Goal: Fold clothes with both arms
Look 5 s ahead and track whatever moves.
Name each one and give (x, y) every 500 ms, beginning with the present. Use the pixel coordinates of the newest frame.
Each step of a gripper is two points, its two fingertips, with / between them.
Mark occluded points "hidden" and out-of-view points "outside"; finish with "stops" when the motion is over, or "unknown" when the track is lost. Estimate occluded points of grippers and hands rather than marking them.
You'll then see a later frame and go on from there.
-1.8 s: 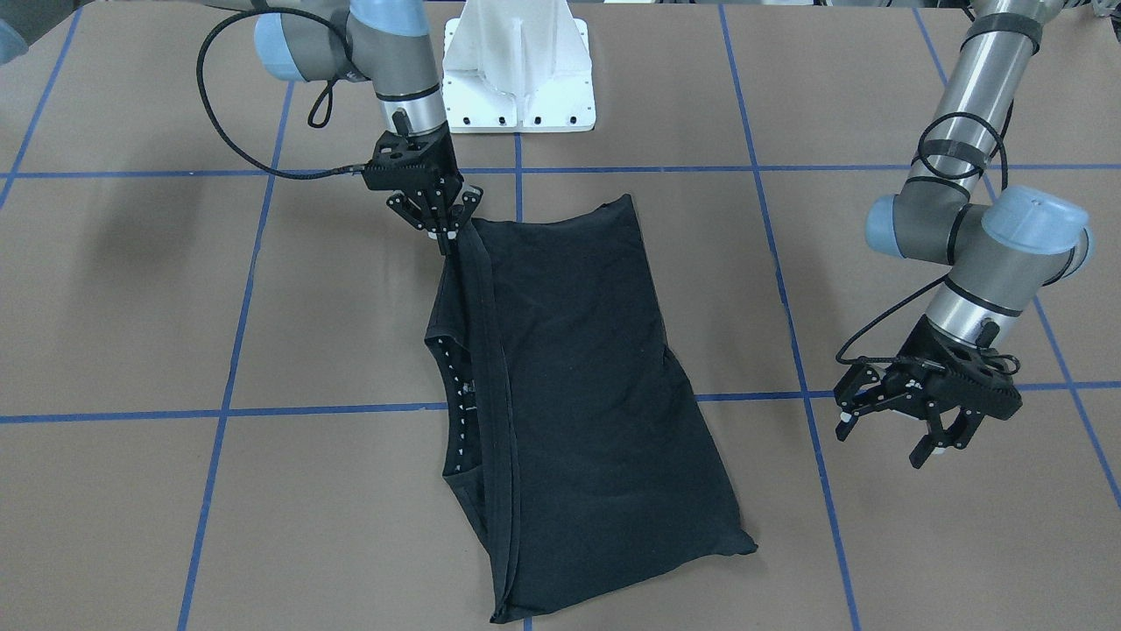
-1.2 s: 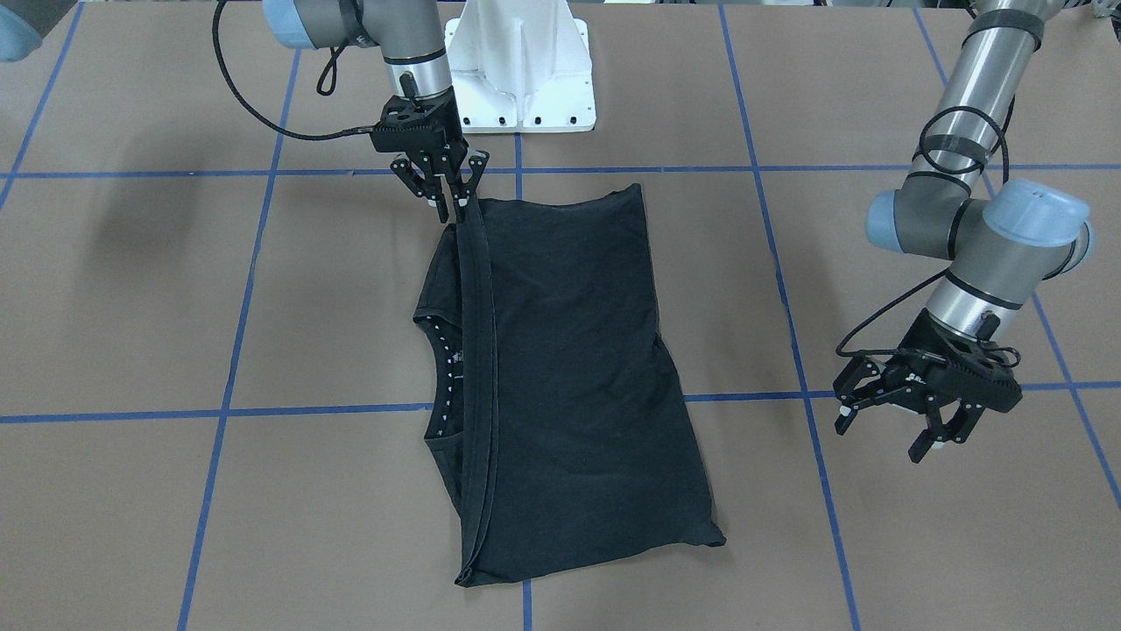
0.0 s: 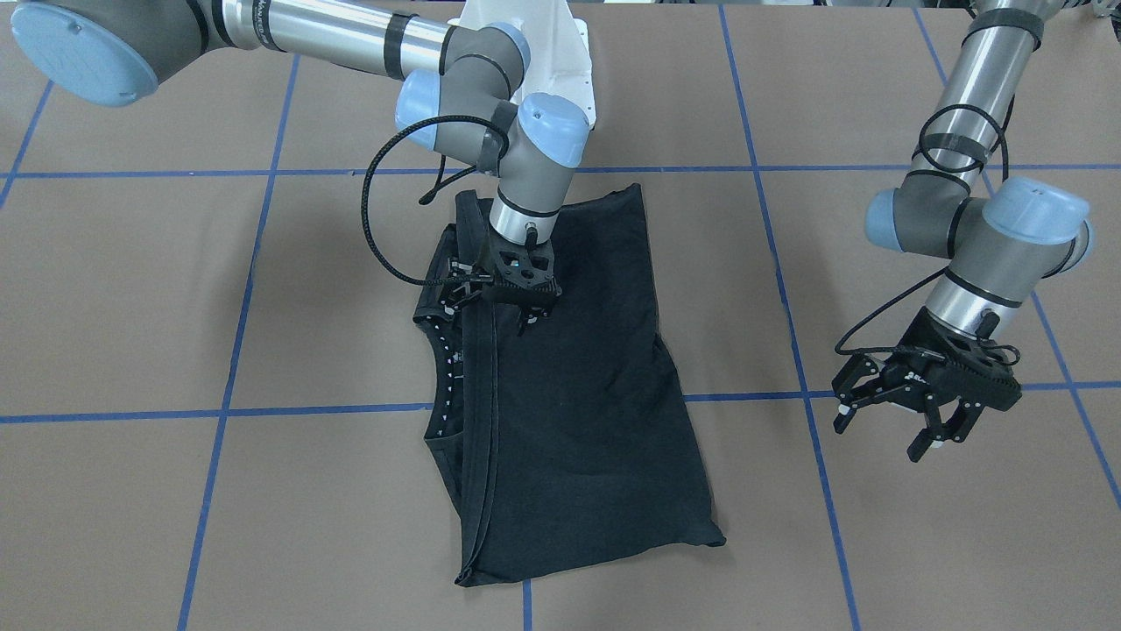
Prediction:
robot's right gripper: (516, 332)/(455, 326) (499, 339)/(440, 332) (493, 343)/(434, 336) (462, 343)/(403, 335) (388, 327)/(324, 319) (423, 305)/(356, 298) (498, 335)/(435, 326) (484, 334)/(425, 323) (480, 329)/(423, 318) (463, 329)/(405, 317) (401, 319)/(341, 307)

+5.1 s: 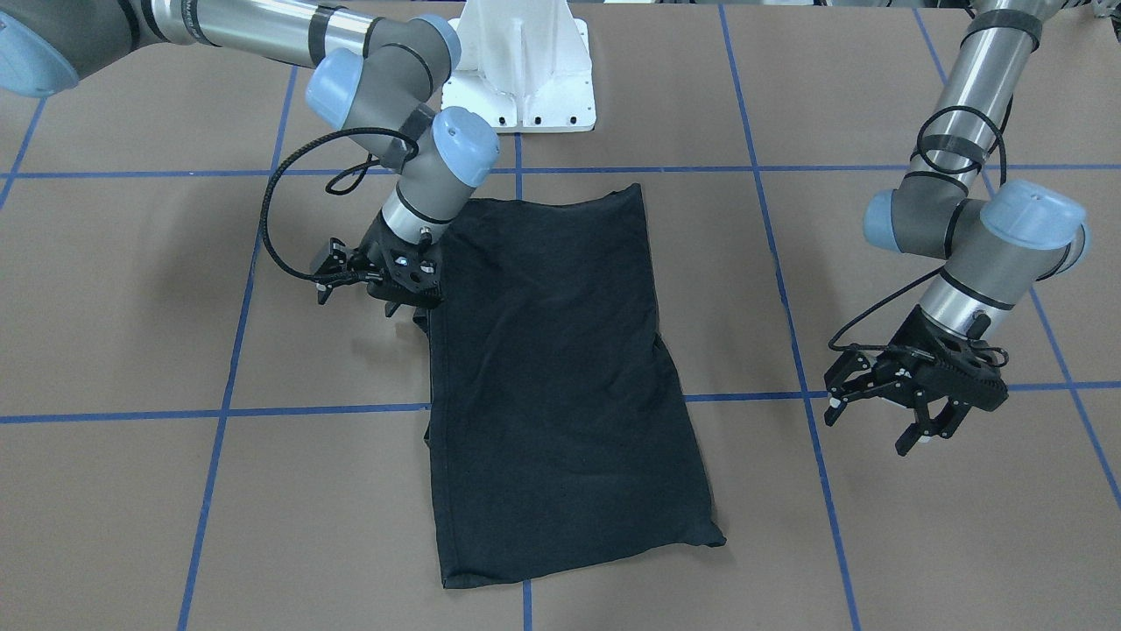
robot's left gripper: (895, 450)/(829, 423) (888, 443)/(823, 418) (796, 329)/(739, 311) (679, 199)/(627, 187) (677, 182)/(628, 177) (653, 199)/(618, 198) (645, 201)/(618, 201) (628, 199)/(627, 199) stops
robot's right gripper: (386, 312)/(325, 301) (423, 272)/(356, 262) (447, 234)/(382, 229) (443, 225)/(381, 227) (432, 227)/(371, 230) (432, 226)/(371, 229) (433, 226)/(372, 229) (443, 223)/(384, 225) (450, 240)/(398, 236) (445, 268)/(404, 264) (443, 291)/(407, 287)

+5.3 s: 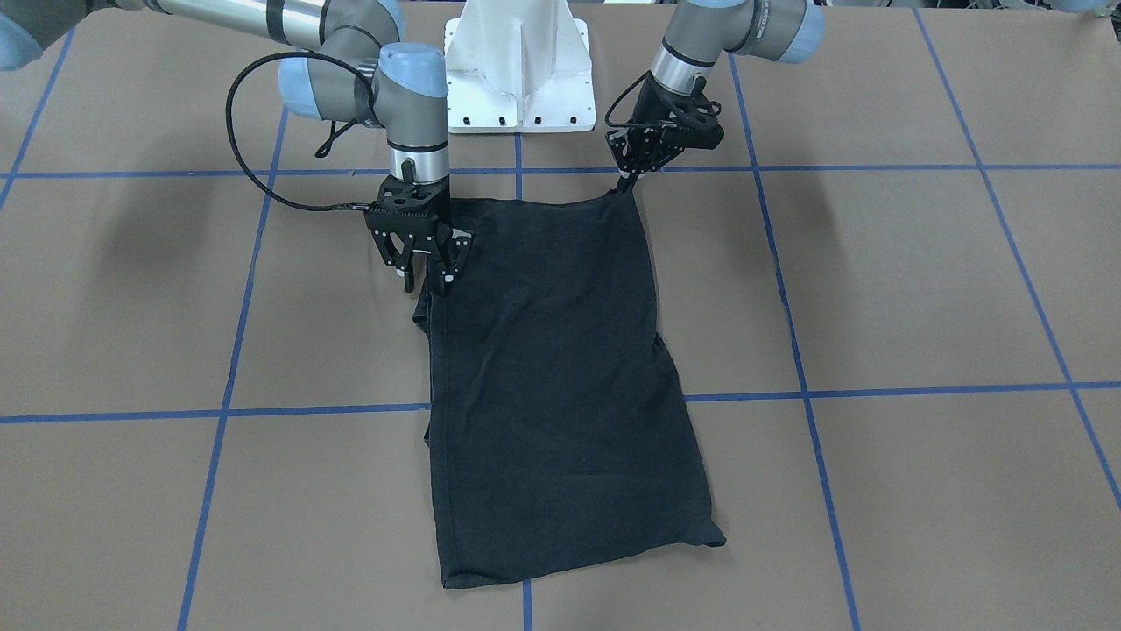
black T-shirt: (560, 391) (560, 391) (555, 379) (549, 365) (533, 323) (522, 299) (521, 322) (520, 345) (517, 369) (517, 383) (517, 396)
robot's left gripper: (624, 191)/(623, 191) (623, 190)/(622, 190) (621, 187)/(620, 187) (611, 162)/(610, 162) (606, 95)/(605, 95) (596, 93)/(595, 93) (602, 165)/(601, 165) (634, 257)/(633, 257) (627, 347)/(626, 347) (621, 429)/(620, 429) (649, 481)/(648, 481)
robot's right gripper: (443, 294)/(411, 291) (443, 295)/(428, 293) (440, 291)/(437, 291) (442, 253)/(439, 253) (430, 187)/(428, 188) (436, 202)/(434, 202) (439, 252)/(436, 252) (420, 299)/(418, 299) (408, 340)/(405, 340) (411, 375)/(408, 374) (404, 384)/(400, 383)

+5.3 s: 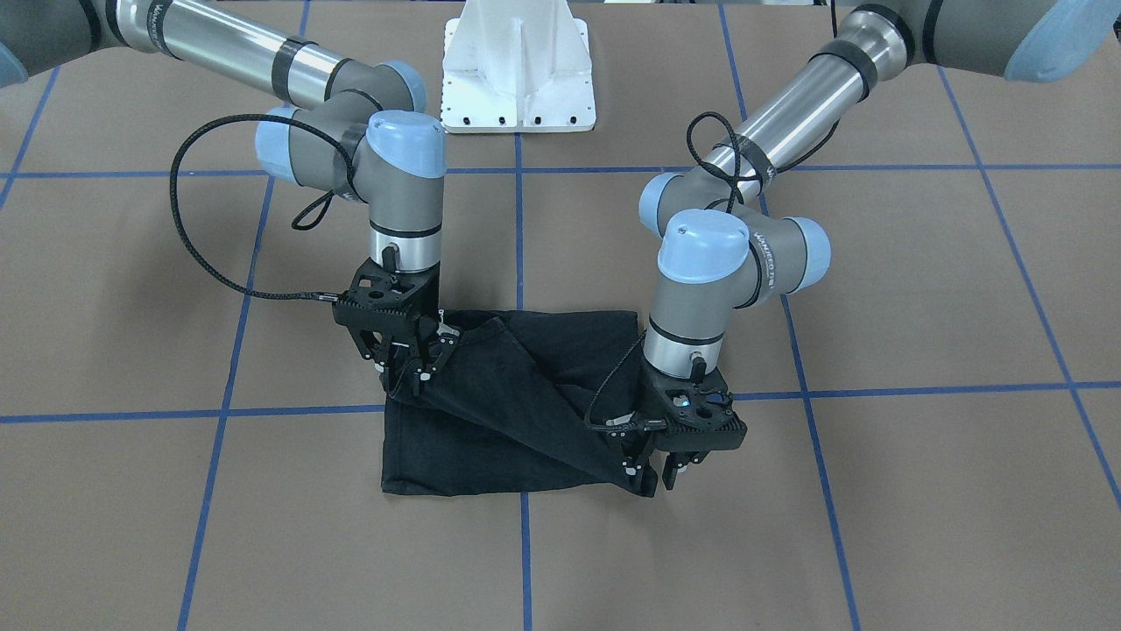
robot's left gripper: (664, 484)/(640, 485) (749, 455)/(679, 442) (782, 438)/(713, 420) (790, 432)/(722, 414) (793, 432)/(725, 414) (794, 432)/(726, 414) (802, 426)/(735, 410) (806, 400)/(741, 382) (864, 324)/(791, 303) (1043, 265)/(954, 245) outside
robot's right gripper: (417, 392)/(392, 387) (488, 359)/(420, 352) (546, 345)/(481, 339) (545, 368)/(485, 365) (529, 378)/(478, 379) (484, 423)/(454, 426) (449, 507)/(414, 515) (489, 494)/(416, 515) (368, 403)/(285, 418) (183, 284)/(90, 297) outside

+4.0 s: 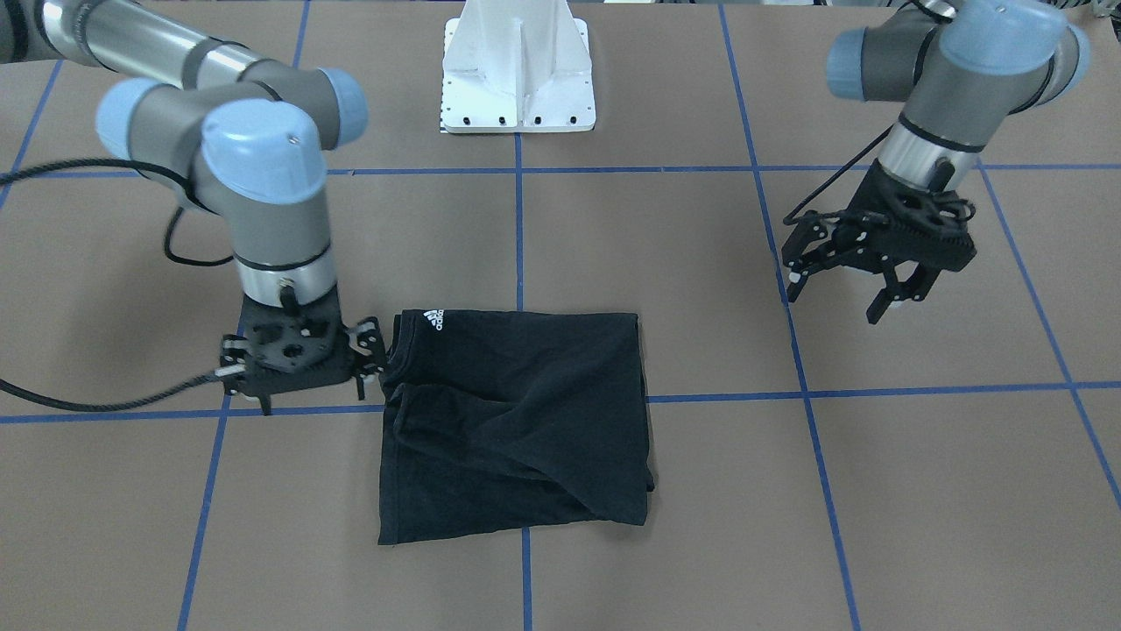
robot's left gripper: (867, 321)/(794, 301) (1050, 264)/(960, 245) outside outside outside outside outside outside outside stops
robot's right gripper: (363, 399)/(279, 413) (178, 282)/(84, 295) outside outside outside outside outside stops

